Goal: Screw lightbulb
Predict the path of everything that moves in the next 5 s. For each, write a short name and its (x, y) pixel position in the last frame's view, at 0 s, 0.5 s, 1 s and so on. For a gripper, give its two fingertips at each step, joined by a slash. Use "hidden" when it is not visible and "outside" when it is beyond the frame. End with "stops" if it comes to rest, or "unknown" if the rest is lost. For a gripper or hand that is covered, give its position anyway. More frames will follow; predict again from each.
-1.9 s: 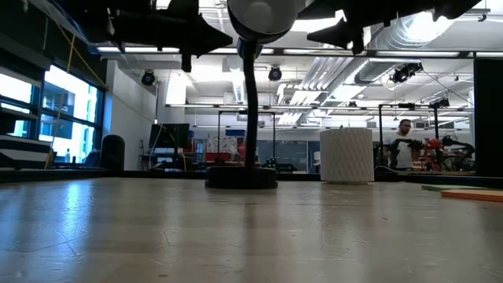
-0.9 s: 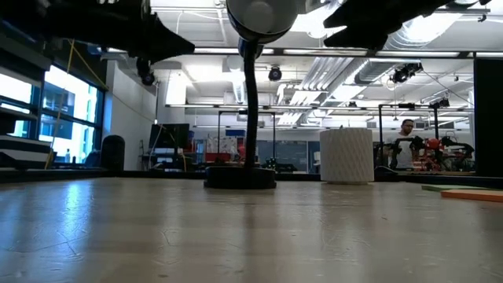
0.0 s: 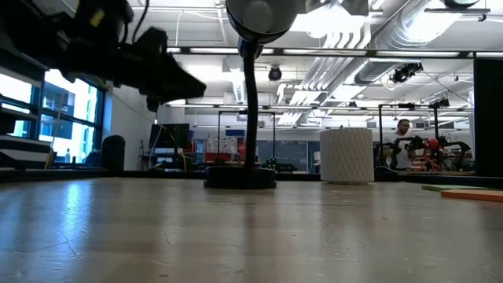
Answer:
black gooseneck desk lamp: (250, 93) (250, 93) (251, 92) (252, 91) (253, 90) (253, 90) (253, 90) (253, 90) (254, 90) (260, 90) (262, 90)
robot's left gripper: (203, 92)/(205, 86) (240, 97)/(244, 89) (263, 104)/(266, 98) (265, 98)/(266, 97) (261, 96)/(266, 93) (248, 101)/(259, 97) (196, 94)/(205, 90) (208, 83)/(217, 76) (227, 63)/(233, 56) (237, 50)/(242, 42) (237, 53)/(242, 44)
robot's right gripper: outside outside outside outside outside outside outside outside outside outside (264, 2)/outside

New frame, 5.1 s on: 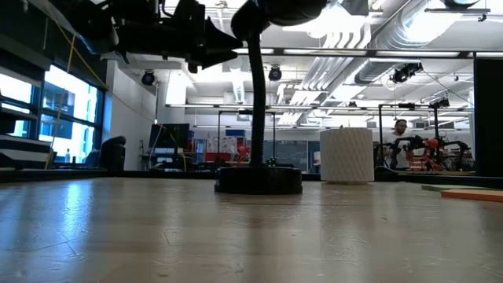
robot's left gripper: (237, 54)/(242, 45) (237, 56)/(242, 47) (237, 57)/(242, 48) (237, 59)/(241, 50) (236, 60)/(241, 51) (236, 62)/(241, 53) stops
robot's right gripper: (267, 7)/outside (277, 15)/outside (277, 11)/outside (270, 4)/outside outside outside outside outside (279, 10)/outside (277, 8)/outside (269, 1)/outside

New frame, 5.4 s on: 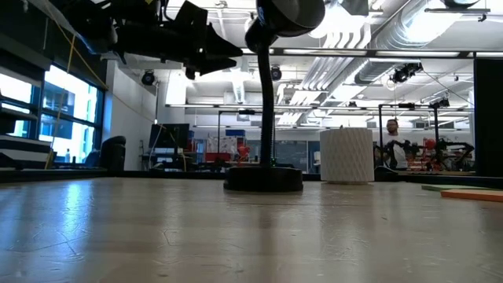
robot's right gripper: outside outside/(300, 1) (267, 8)/(290, 19) (271, 11)/(283, 8) (281, 24)/(275, 1) (279, 23)/(277, 3) (275, 17)/outside outside outside/(296, 9) (268, 18)/(291, 29) (266, 22)/(282, 26)

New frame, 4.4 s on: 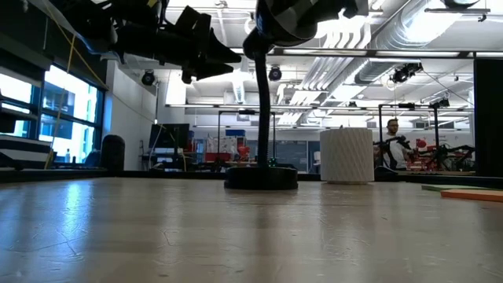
white light bulb: (288, 11) (293, 12) (297, 11) hidden hidden (302, 5) stops
robot's left gripper: (233, 69)/(240, 60) (232, 70)/(239, 62) (232, 71)/(239, 62) (232, 71)/(239, 63) (224, 65)/(231, 57) (223, 42)/(227, 31) (232, 43)/(238, 32) (232, 37)/(238, 24) (232, 41)/(238, 28) stops
robot's right gripper: (272, 14)/(297, 24) (266, 22)/(284, 29) (273, 29)/(276, 15) (277, 22)/(272, 0) (263, 4)/outside (268, 7)/(278, 3) (268, 11)/(273, 1) (280, 25)/(270, 1) (278, 22)/outside outside (287, 6)/(308, 18)

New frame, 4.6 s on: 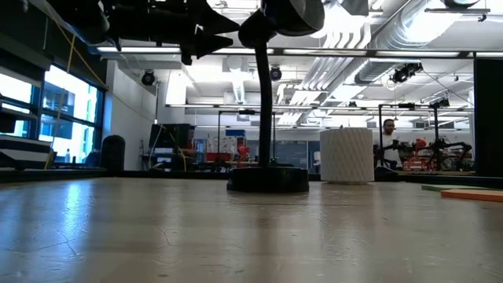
black gooseneck desk lamp: (270, 94) (270, 94) (270, 94) (270, 94) (270, 93) (272, 93) (279, 93) stops
white light bulb: (305, 4) (305, 4) (305, 4) (305, 4) (306, 3) (323, 3) (354, 12) (421, 60) (441, 109) (415, 143) (395, 171)
robot's left gripper: (232, 42)/(238, 29) (232, 42)/(238, 30) (232, 45)/(238, 32) (232, 46)/(238, 33) (232, 46)/(238, 33) (232, 47)/(238, 34) (232, 47)/(238, 34) (232, 47)/(238, 35) (232, 54)/(238, 42) (232, 58)/(238, 46) (232, 58)/(238, 47)
robot's right gripper: outside (284, 5)/(305, 19) (275, 6)/(292, 16) (286, 14)/(288, 2) (296, 11)/outside outside (389, 20)/(378, 21) (428, 21)/(405, 33) (410, 124)/(410, 129) (393, 160)/(401, 160) (388, 177)/(399, 177)

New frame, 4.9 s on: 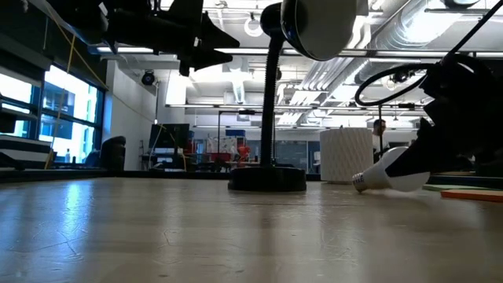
white light bulb: (395, 171) (396, 171) (396, 172) (397, 173) (401, 173) (404, 173) (405, 174) (402, 173) (398, 173) (401, 173) (403, 173)
robot's left gripper: (232, 58)/(238, 46) (232, 53)/(237, 39) (213, 29)/(215, 12) outside (157, 14)/(157, 2) (141, 27)/(139, 14) (143, 55)/(141, 43) (141, 71)/(136, 62) (139, 87)/(134, 81) (133, 63)/(128, 54) (135, 69)/(132, 60)
robot's right gripper: (387, 176)/(399, 176) (409, 176)/(416, 173) (408, 102)/(406, 109) (427, 12)/(393, 44) (397, 42)/(379, 58) (394, 58)/(394, 58) (404, 50)/(403, 50) (402, 60)/(402, 60) (402, 61)/(402, 61) (444, 38)/(443, 38) (446, 38)/(446, 38)

